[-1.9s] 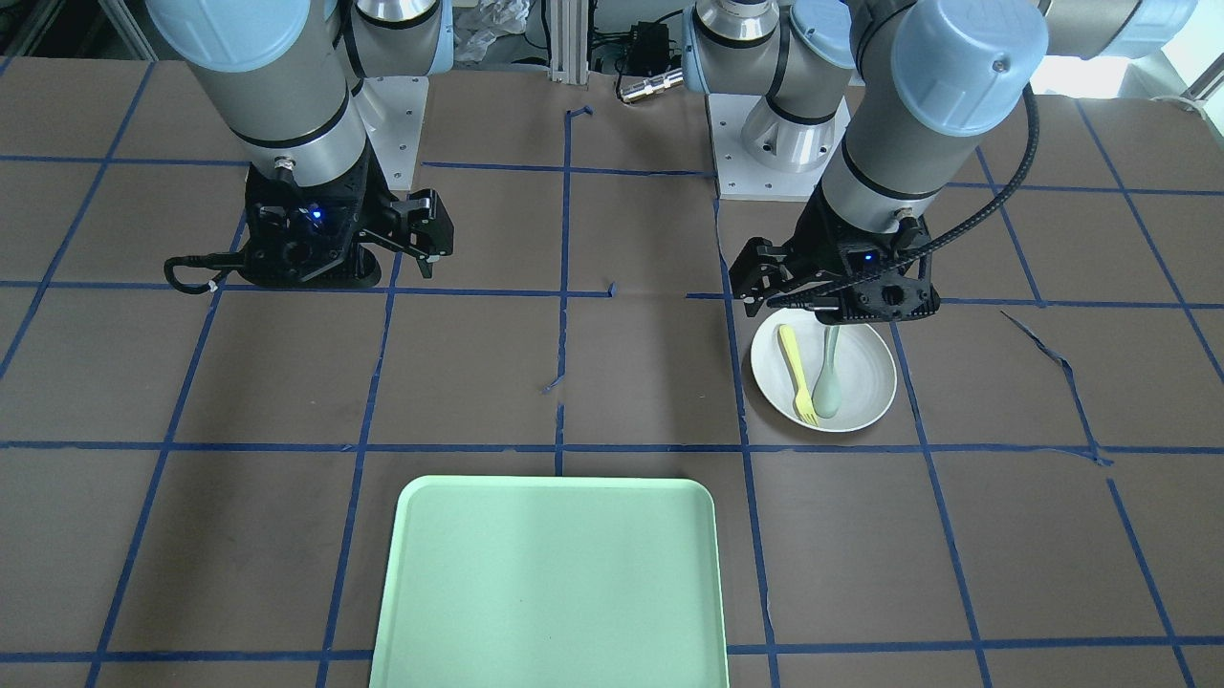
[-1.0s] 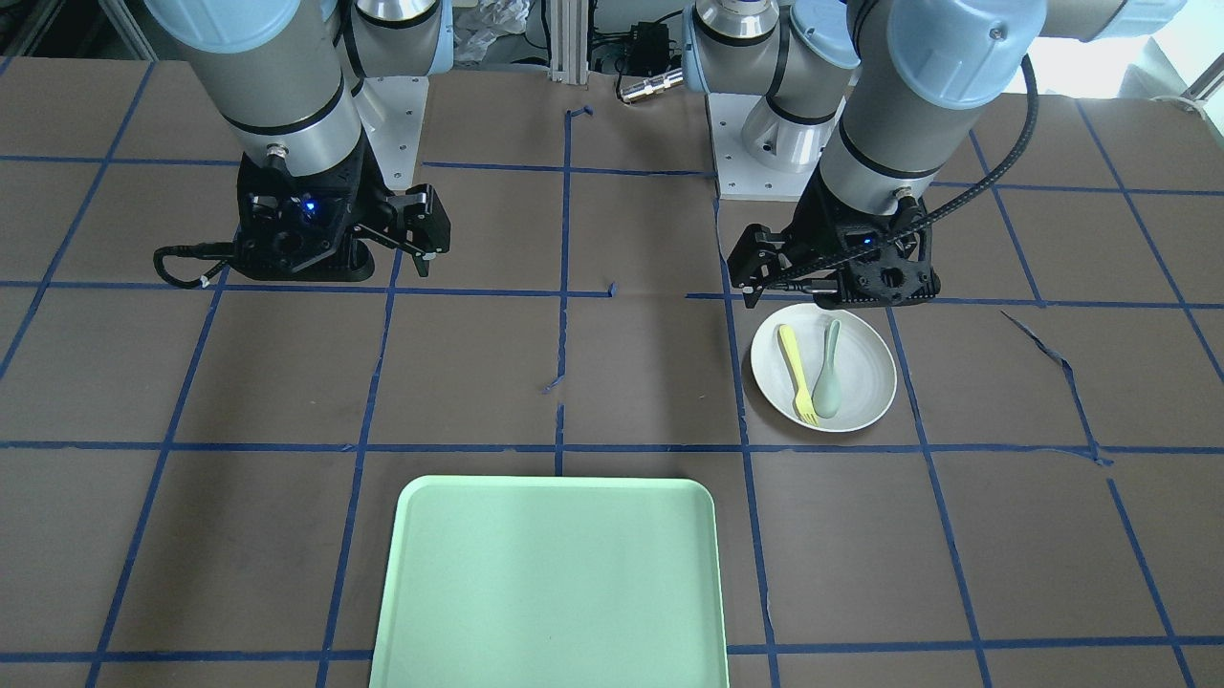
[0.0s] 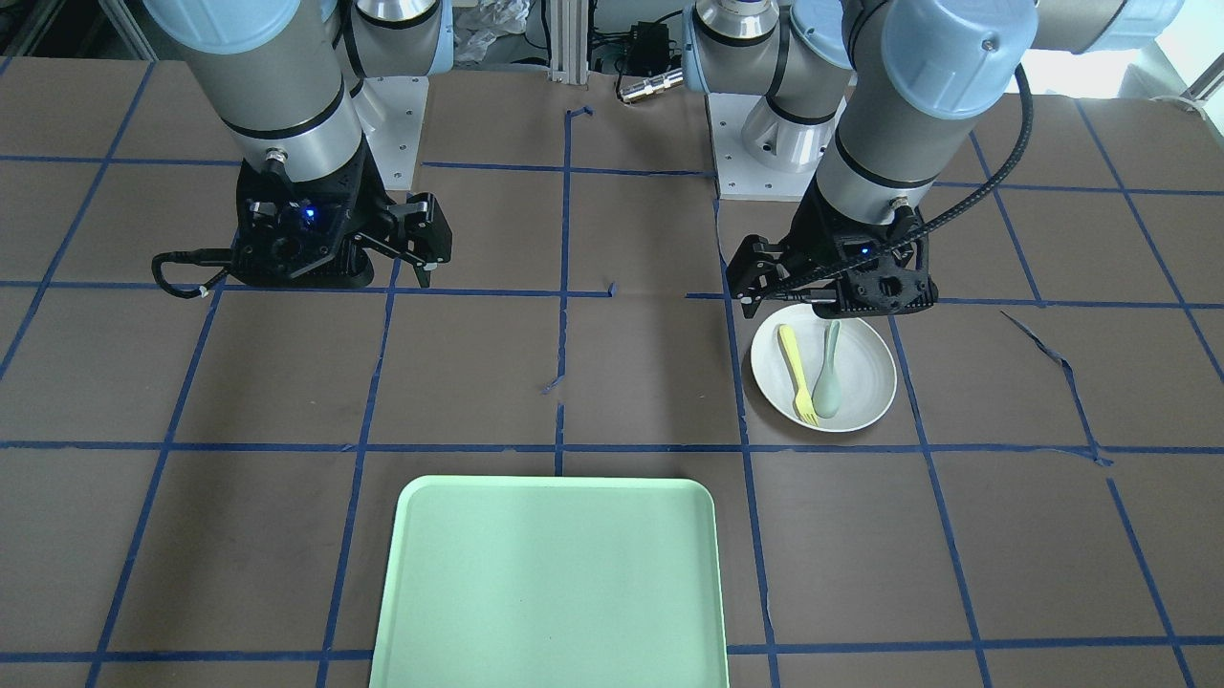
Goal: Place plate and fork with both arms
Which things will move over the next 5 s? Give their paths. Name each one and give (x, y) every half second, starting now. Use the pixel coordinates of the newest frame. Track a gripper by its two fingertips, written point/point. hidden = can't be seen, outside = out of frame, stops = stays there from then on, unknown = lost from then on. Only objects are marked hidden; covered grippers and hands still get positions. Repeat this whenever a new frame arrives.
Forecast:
robot's left gripper: (832, 306)/(748, 313) (832, 304)/(748, 311) (834, 296)/(748, 302) (826, 300)/(742, 306) (844, 309)/(760, 315) (924, 331)/(847, 339) (965, 352)/(897, 355) (929, 378)/(885, 375) (911, 382)/(871, 376) (898, 383)/(867, 378) (878, 377)/(872, 376)

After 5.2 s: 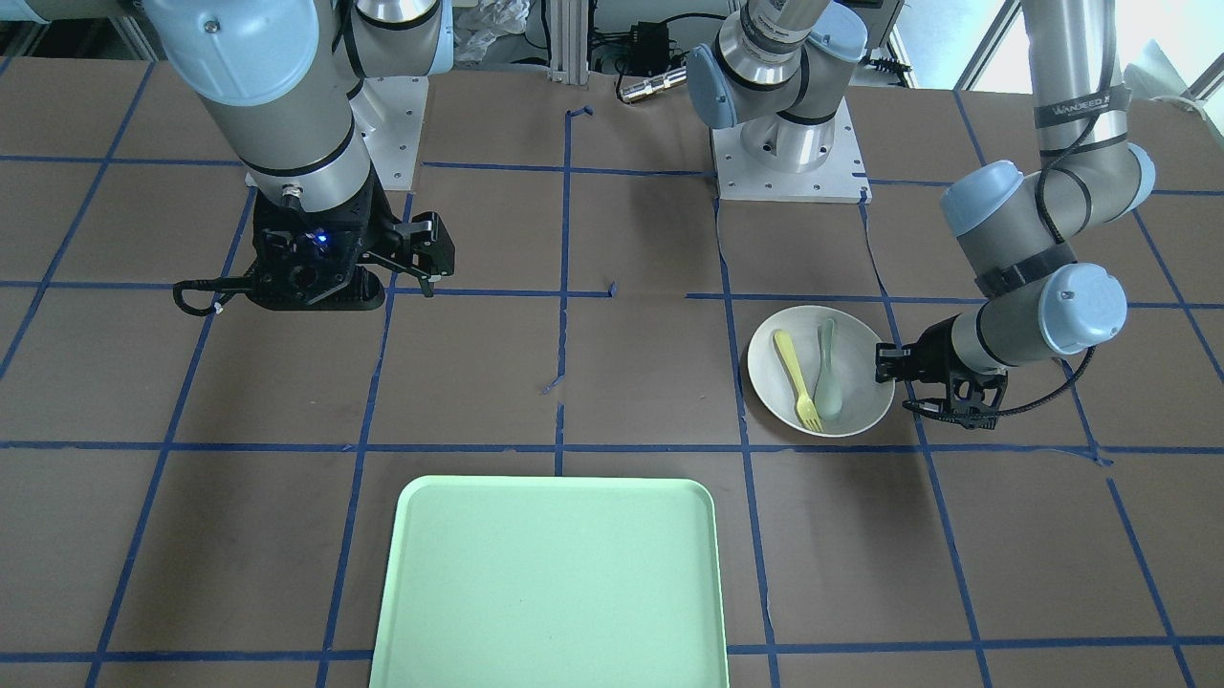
white round plate: (820, 371) (850, 378) (828, 414) (748, 481) (663, 537) (618, 556) (574, 574) (558, 583) stops
yellow plastic fork: (798, 380) (825, 389) (806, 429) (725, 497) (638, 552) (596, 570) (553, 588) (537, 596) stops
pale green spoon: (826, 375) (856, 380) (835, 412) (756, 476) (673, 532) (631, 551) (589, 570) (573, 578) stops
robot's left gripper: (883, 377)/(877, 376) (914, 376)/(912, 375) (912, 397)/(910, 396) (823, 466)/(820, 465) (723, 545)/(720, 545) (660, 576)/(657, 575) (642, 579)/(639, 579) (644, 584)/(635, 581) (656, 596)/(629, 590) (751, 557)/(675, 554) (847, 405)/(760, 408)
robot's right gripper: (426, 287)/(332, 287) (425, 287)/(332, 287) (426, 287)/(332, 287) (423, 288)/(329, 288) (425, 287)/(332, 287) (427, 288)/(335, 287) (427, 288)/(335, 287) (427, 288)/(335, 288) (427, 288)/(336, 288) (429, 322)/(336, 323) (435, 361)/(342, 361)

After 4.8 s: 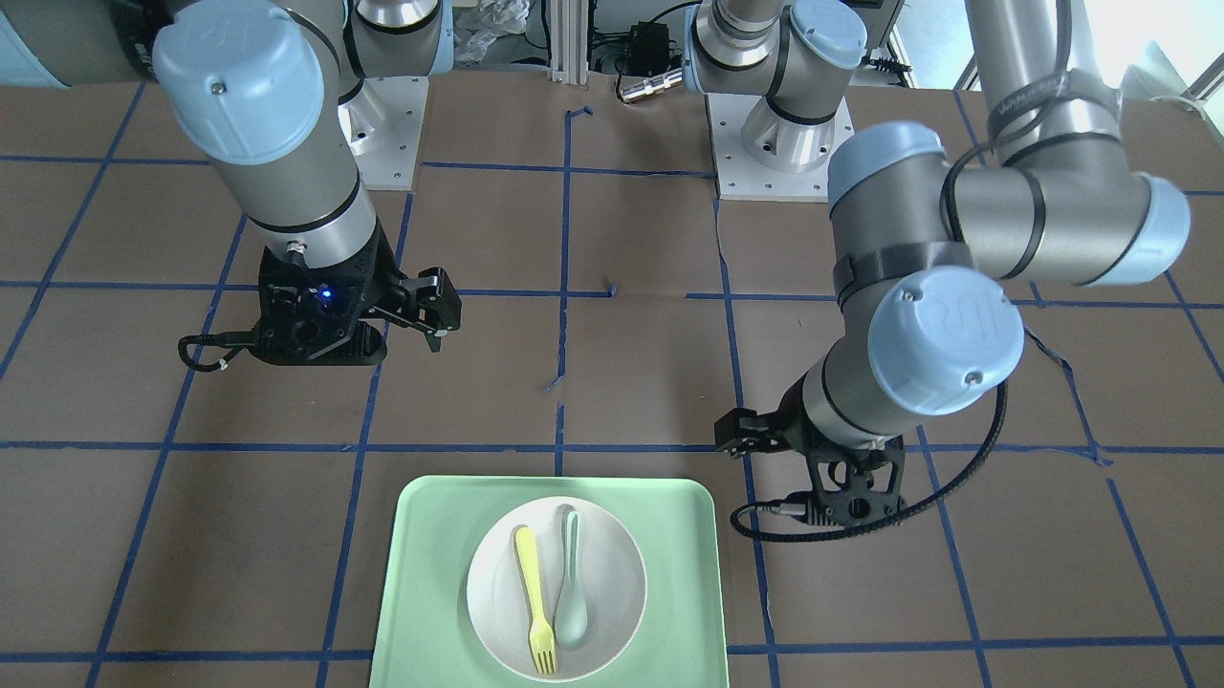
robot's left gripper: (817, 453)/(734, 454) (869, 336)/(779, 342) (829, 304)/(745, 308) (819, 305)/(736, 309) (815, 315)/(732, 320) (809, 339)/(729, 344) stops
robot's right gripper: (432, 342)/(339, 342) (444, 403)/(350, 406) (458, 437)/(366, 449) (476, 501)/(408, 515) (507, 560)/(453, 571) (537, 572)/(490, 584) (541, 575)/(499, 586) (547, 573)/(506, 585) (554, 569)/(513, 580) (547, 573)/(508, 583) (531, 575)/(515, 579)

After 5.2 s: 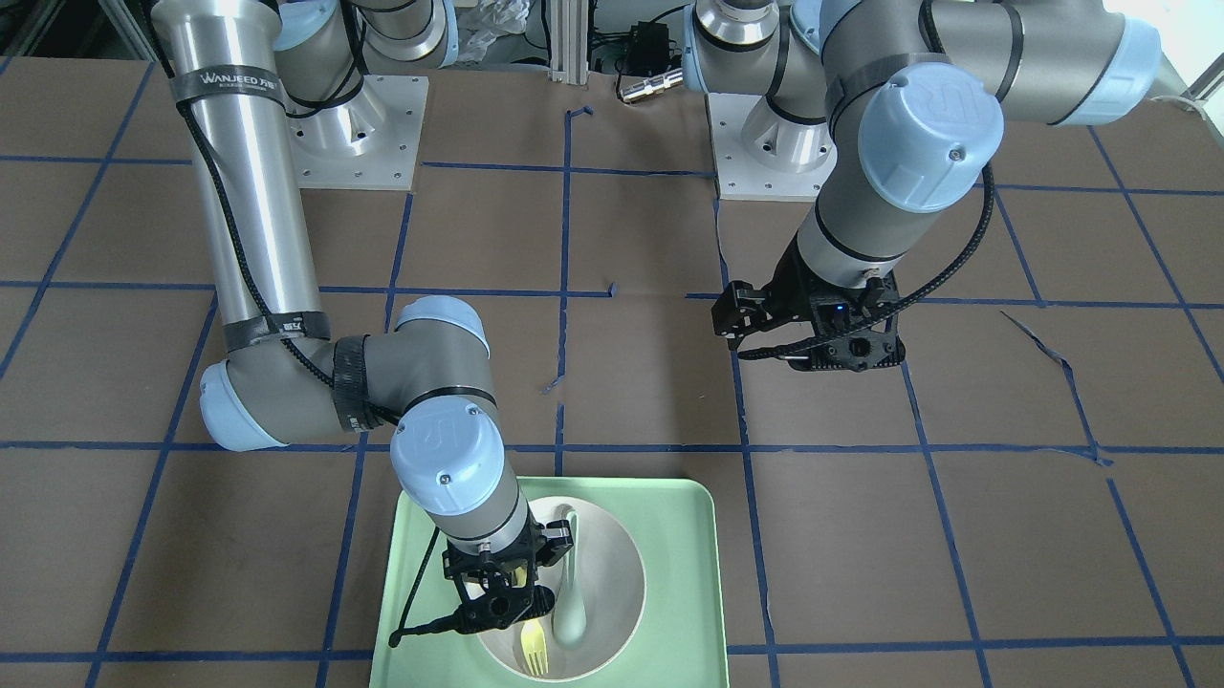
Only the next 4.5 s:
yellow plastic fork: (528, 602) (484, 609) (431, 621) (435, 616) stops
robot's left gripper: (813, 340)/(733, 344) (814, 339)/(734, 344) (810, 349)/(730, 355) (802, 354)/(725, 360) (797, 364)/(720, 368) (792, 350)/(713, 353) (804, 310)/(720, 313) (813, 308)/(728, 310) (824, 321)/(735, 323) (824, 320)/(735, 322)
robot's right gripper: (529, 574)/(513, 578) (516, 568)/(498, 571) (438, 589)/(421, 591) (435, 587)/(419, 588) (445, 580)/(424, 581) (442, 526)/(361, 530) (407, 376)/(309, 381) (378, 261)/(274, 262) (394, 257)/(293, 260) (399, 280)/(298, 285)

